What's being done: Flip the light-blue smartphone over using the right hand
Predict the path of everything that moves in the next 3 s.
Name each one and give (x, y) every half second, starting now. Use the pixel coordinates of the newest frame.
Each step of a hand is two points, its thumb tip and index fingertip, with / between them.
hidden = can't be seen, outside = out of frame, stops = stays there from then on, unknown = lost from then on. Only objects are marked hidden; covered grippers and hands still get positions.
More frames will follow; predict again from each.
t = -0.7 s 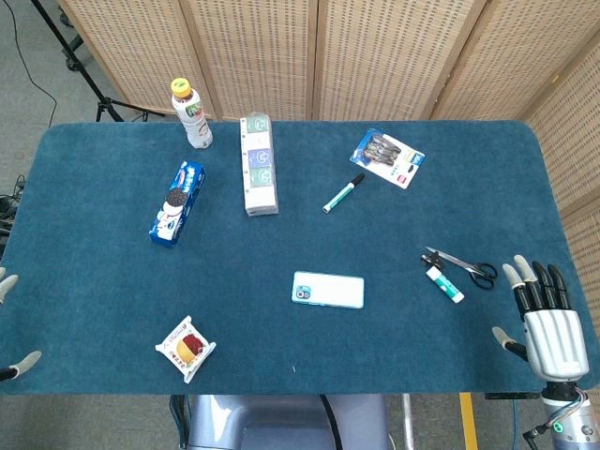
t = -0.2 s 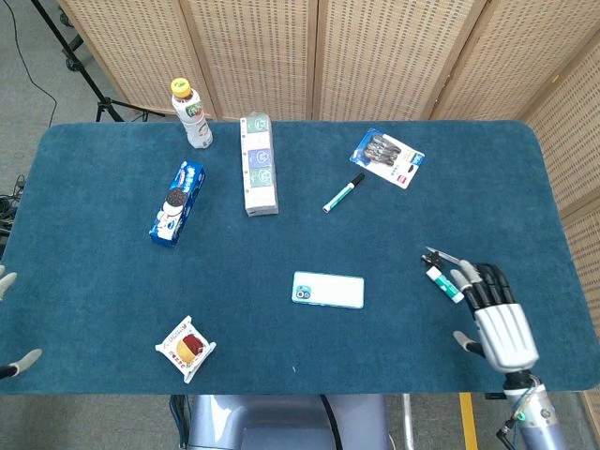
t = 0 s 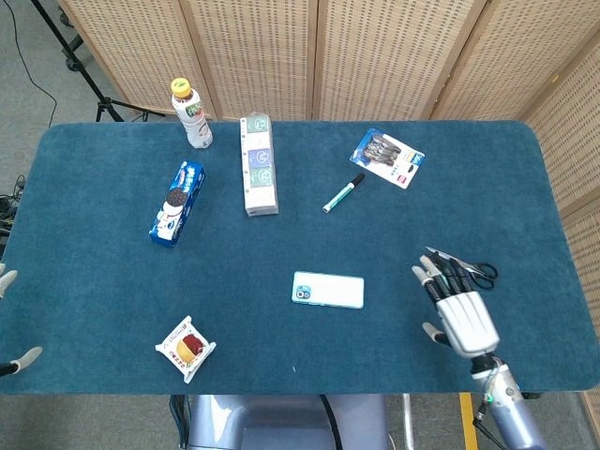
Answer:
light-blue smartphone: (328, 290) (328, 290) (328, 289) (327, 288) (318, 281) (323, 257) (327, 257)
left robot hand: (40, 349)/(16, 273) (34, 347)/(7, 270) (32, 346)/(4, 269) stops
right robot hand: (425, 324)/(413, 267) (373, 317)/(357, 273) (349, 312)/(332, 276) (343, 307)/(329, 279) (335, 298)/(326, 277) (340, 264)/(335, 248) (354, 246)/(349, 226)

